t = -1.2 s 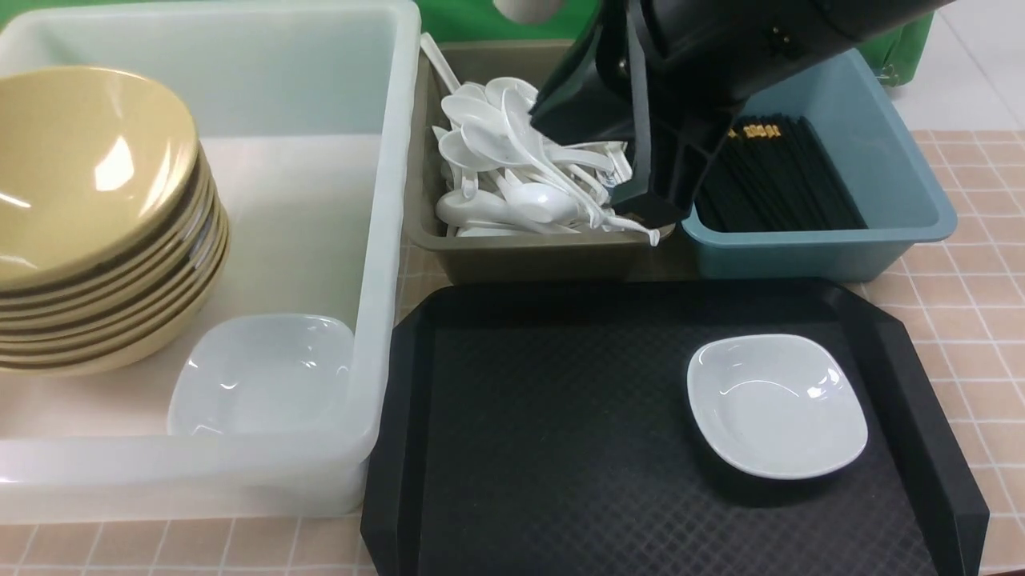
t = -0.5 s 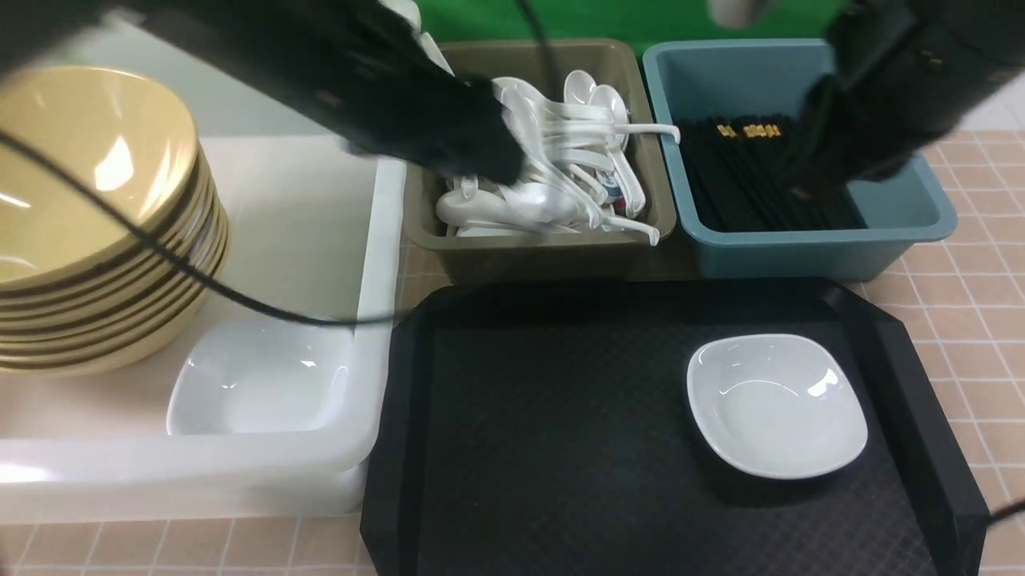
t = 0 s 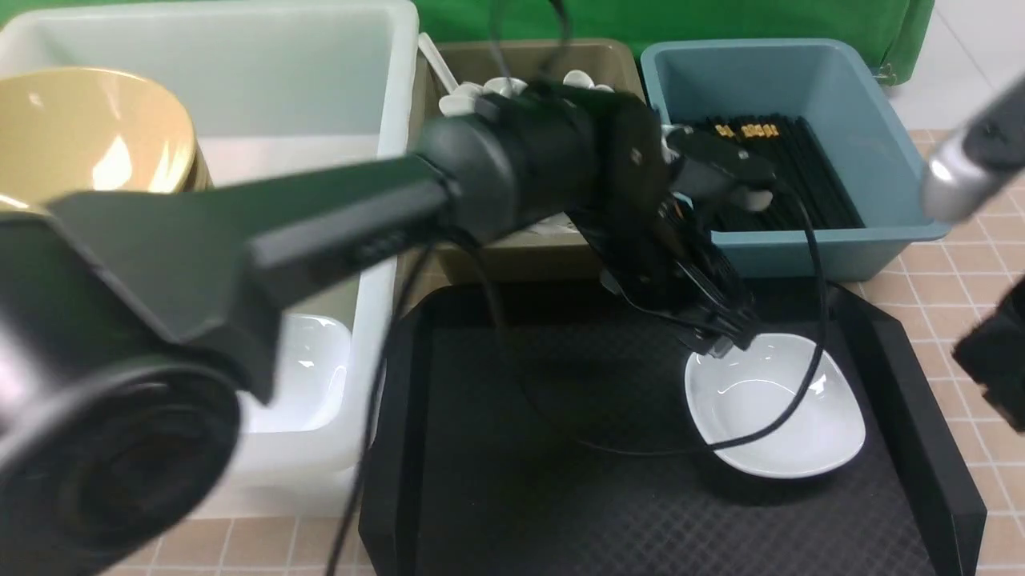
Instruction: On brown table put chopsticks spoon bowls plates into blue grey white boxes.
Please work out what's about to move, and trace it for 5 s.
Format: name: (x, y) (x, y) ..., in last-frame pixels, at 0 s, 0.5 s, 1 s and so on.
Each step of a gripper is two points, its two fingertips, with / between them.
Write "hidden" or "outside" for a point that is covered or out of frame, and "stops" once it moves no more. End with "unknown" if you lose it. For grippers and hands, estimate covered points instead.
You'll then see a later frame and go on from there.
white square dish: (777, 405) (763, 392) (697, 330) (379, 167) (214, 329) (242, 348) (250, 366) (259, 376) stops
robot's left gripper: (683, 312)/(728, 343) (694, 354)/(736, 376) (656, 267)/(657, 268) (247, 87)/(248, 88) (174, 268)/(175, 268) (210, 287)/(226, 296) (168, 209)/(214, 234) (77, 279)/(77, 279) (43, 428)/(43, 428) (11, 427)/(12, 427) (12, 428)/(12, 428)
robot's right gripper: (973, 370)/(991, 354) (952, 348)/(971, 332) (899, 304)/(919, 289) (593, 280)/(604, 259) (506, 287)/(509, 279) (516, 291)/(519, 282) (523, 291)/(527, 280) (606, 224)/(612, 213) (794, 231)/(803, 216) (841, 257)/(852, 240) (840, 259)/(853, 238)

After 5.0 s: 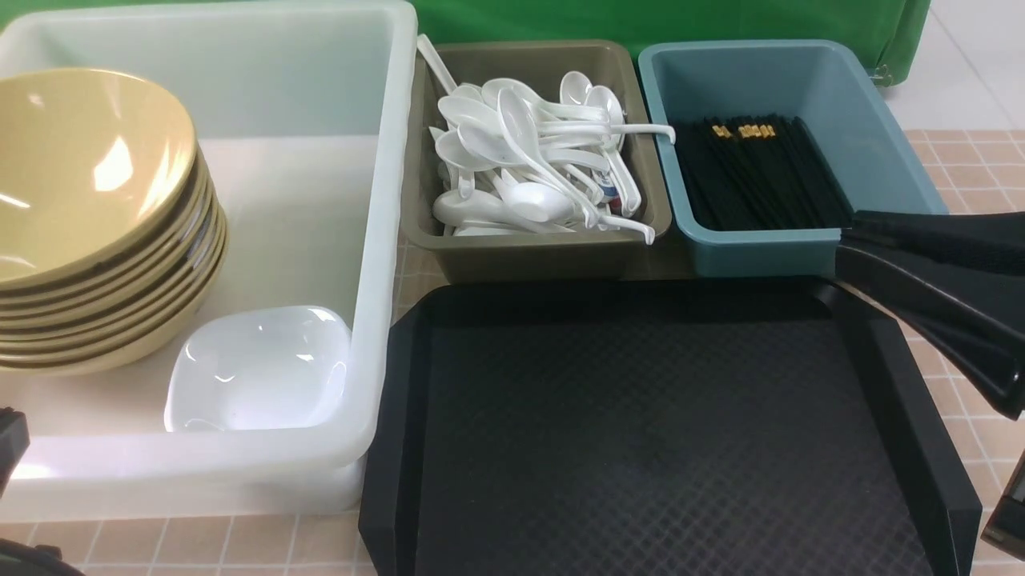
robot's left gripper: (12, 428)/(12, 428) (12, 428)/(12, 428) (12, 428)/(12, 428) (12, 429)/(12, 429) (12, 429)/(13, 429) (12, 429)/(13, 430) (30, 428)/(31, 428) (81, 517)/(81, 517) stops
robot's right gripper: (840, 259)/(853, 238) (902, 315)/(907, 309) outside outside stops

